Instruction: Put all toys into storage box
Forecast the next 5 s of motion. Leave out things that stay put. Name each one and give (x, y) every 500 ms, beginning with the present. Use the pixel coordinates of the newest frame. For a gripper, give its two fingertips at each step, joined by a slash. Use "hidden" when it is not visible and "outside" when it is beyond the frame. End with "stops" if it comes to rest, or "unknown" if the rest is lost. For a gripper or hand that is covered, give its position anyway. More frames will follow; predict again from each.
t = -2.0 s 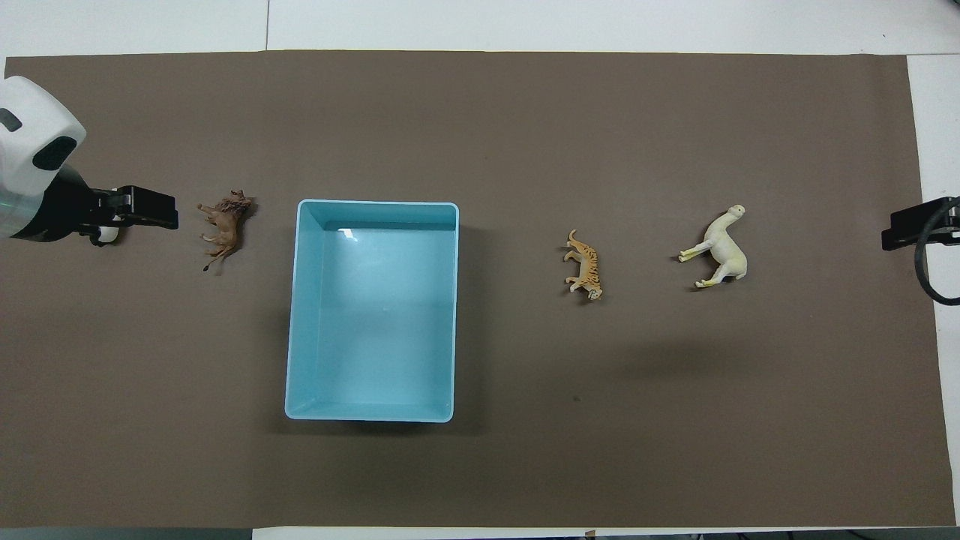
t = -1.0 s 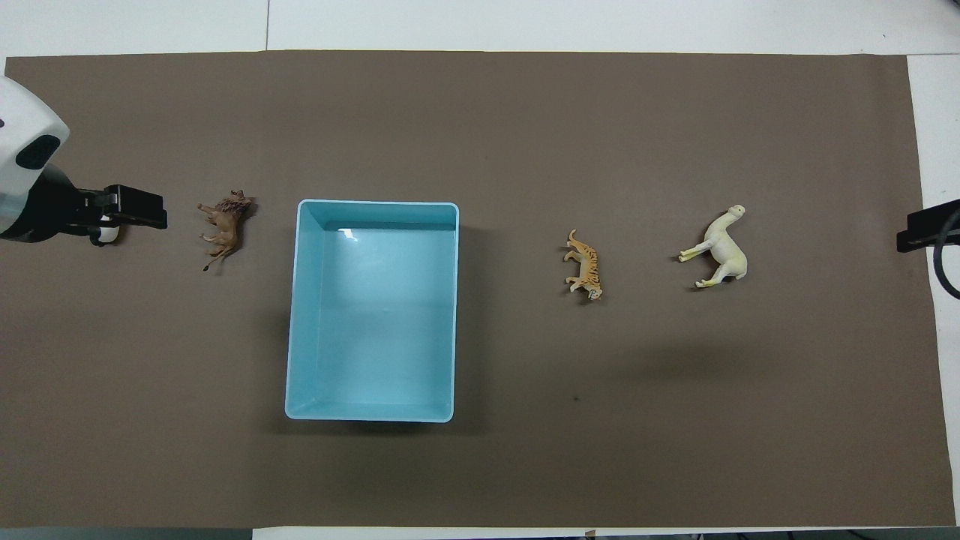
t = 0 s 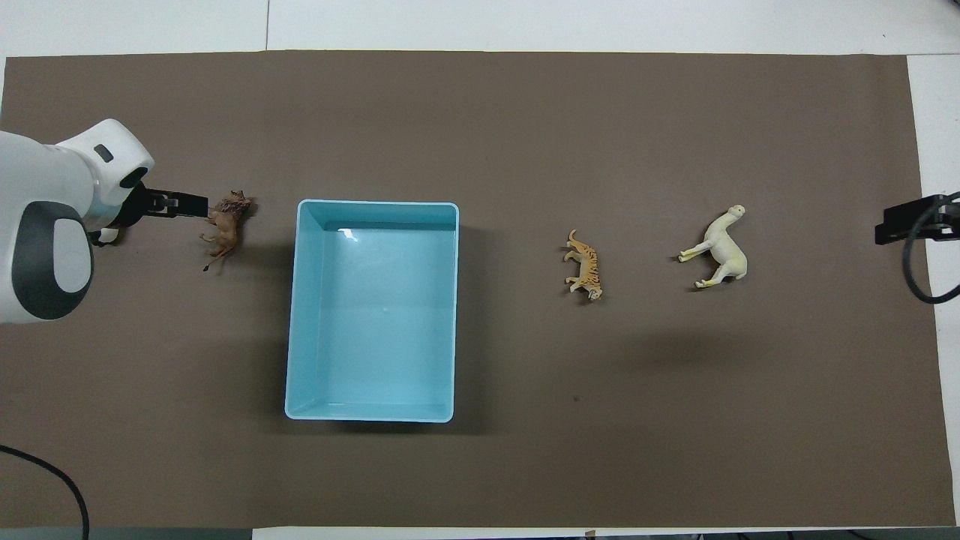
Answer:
brown toy lion: (225, 226) (225, 226) (225, 226) (225, 225) (202, 206) (269, 241) (344, 302) (345, 315) stops
cream toy llama: (718, 249) (718, 249) (718, 249) (718, 249) (718, 249) (718, 248) (718, 247) (728, 235) (637, 205) (436, 241) (373, 262)
robot's left gripper: (199, 207)/(141, 204) (231, 221)/(178, 211) (242, 241)/(191, 231) (241, 241)/(214, 234) (215, 225)/(195, 220) (278, 251)/(255, 249) (354, 308)/(314, 306) (291, 270)/(225, 264) (161, 214)/(98, 200) (112, 207)/(53, 191) (129, 217)/(74, 203)
robot's right gripper: outside/(883, 235) (817, 222)/(754, 227) (788, 213)/(736, 240) (777, 228)/(730, 257) (756, 237)/(708, 260) (745, 237)/(698, 259) (736, 244)/(698, 260) (731, 244)/(710, 253) (690, 200)/(662, 204) (450, 227)/(422, 227) (395, 272)/(362, 272)

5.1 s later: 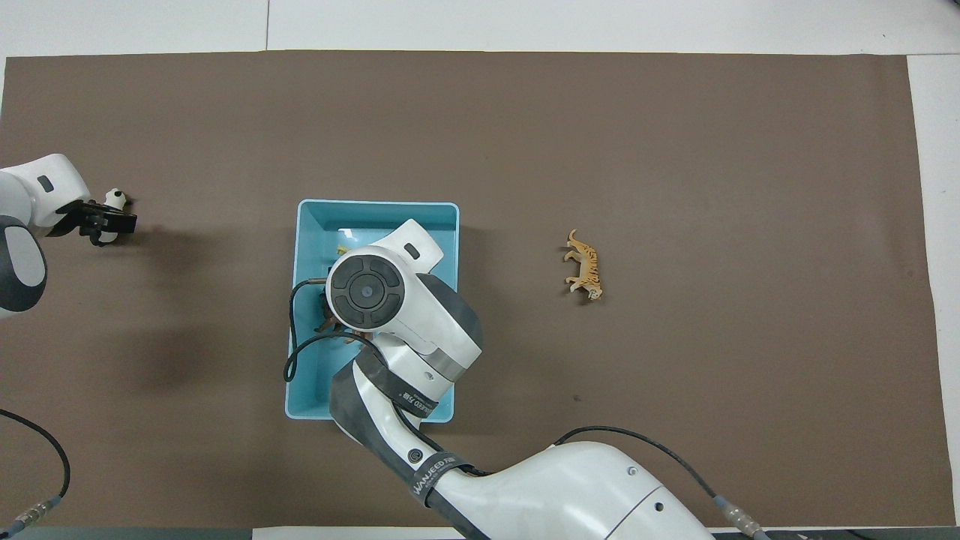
cream toy llama: (370, 264) (369, 263) (369, 262) (369, 262) (369, 262) (369, 261) (369, 255) (367, 247) stops
orange toy tiger: (583, 267) hidden (583, 267) (583, 267) (583, 267) (583, 266) (576, 256) (505, 246) (365, 285) hidden (382, 287)
black and white toy panda: (105, 218) (106, 218) (117, 218) (112, 197) (127, 180) hidden (376, 323) (403, 320) hidden hidden (414, 336)
robot's left gripper: (127, 218)/(73, 205) (133, 224)/(79, 211) (142, 229)/(95, 218) (133, 217)/(125, 215) (190, 222)/(182, 222) (348, 314)/(335, 315) (367, 308)/(304, 316) (256, 261)/(184, 275) (127, 261)/(43, 263) (133, 239)/(53, 239) (125, 242)/(46, 238)
robot's right gripper: (401, 276)/(363, 274) (485, 218)/(422, 192) (592, 217)/(536, 206) (617, 256)/(565, 247) (614, 271)/(563, 266) (597, 278)/(566, 276) (596, 271)/(564, 268) (522, 250)/(482, 243) (381, 303)/(342, 297) (416, 283)/(357, 260) (582, 188)/(520, 156)

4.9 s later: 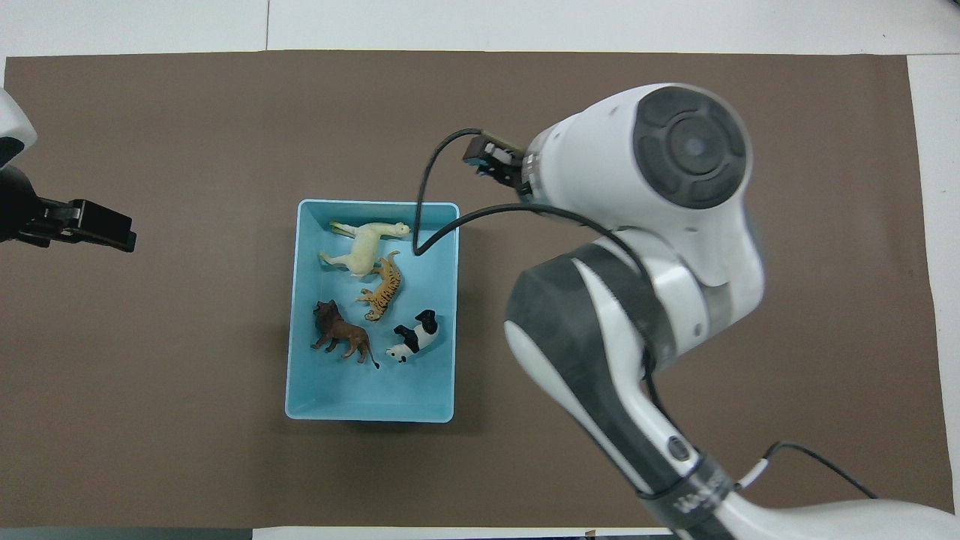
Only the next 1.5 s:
robot's right gripper: (551, 200)/(490, 166) (787, 146)/(716, 137) outside/(881, 179) outside/(917, 244)

